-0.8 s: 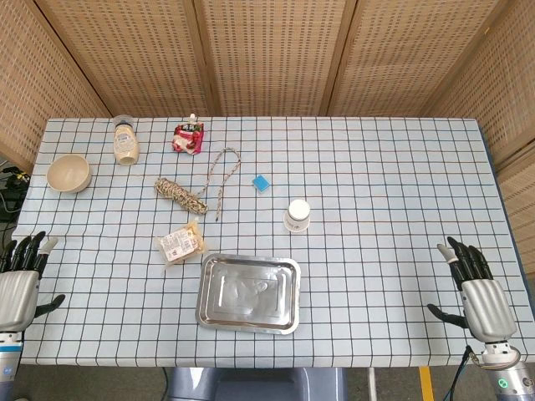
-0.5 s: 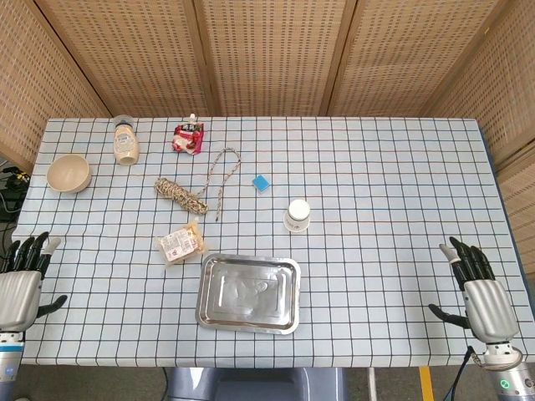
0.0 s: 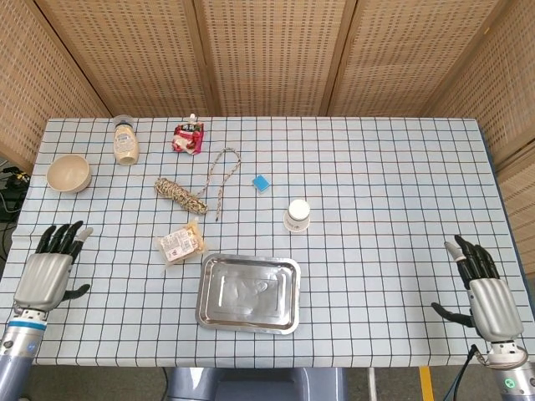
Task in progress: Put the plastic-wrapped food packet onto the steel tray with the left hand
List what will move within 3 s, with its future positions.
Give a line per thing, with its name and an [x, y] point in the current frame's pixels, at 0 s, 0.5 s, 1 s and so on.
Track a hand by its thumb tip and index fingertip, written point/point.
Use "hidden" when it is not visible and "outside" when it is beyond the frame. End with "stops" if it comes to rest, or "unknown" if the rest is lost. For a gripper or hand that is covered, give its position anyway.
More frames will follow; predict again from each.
plastic-wrapped food packet: [181, 244] [181, 244] [181, 244] [184, 244] [202, 253] [247, 283] [252, 295]
left robot hand: [89, 287]/[91, 229] [138, 272]/[160, 221] [162, 265]/[180, 226] [181, 260]/[197, 230] [192, 269]/[212, 238] [224, 298]/[252, 262] [215, 291]/[249, 246]
right robot hand: [432, 304]/[446, 243] [436, 302]/[452, 241] [441, 298]/[460, 238] [445, 296]/[466, 235] [446, 295]/[467, 234] [450, 294]/[473, 233] [449, 295]/[471, 233]

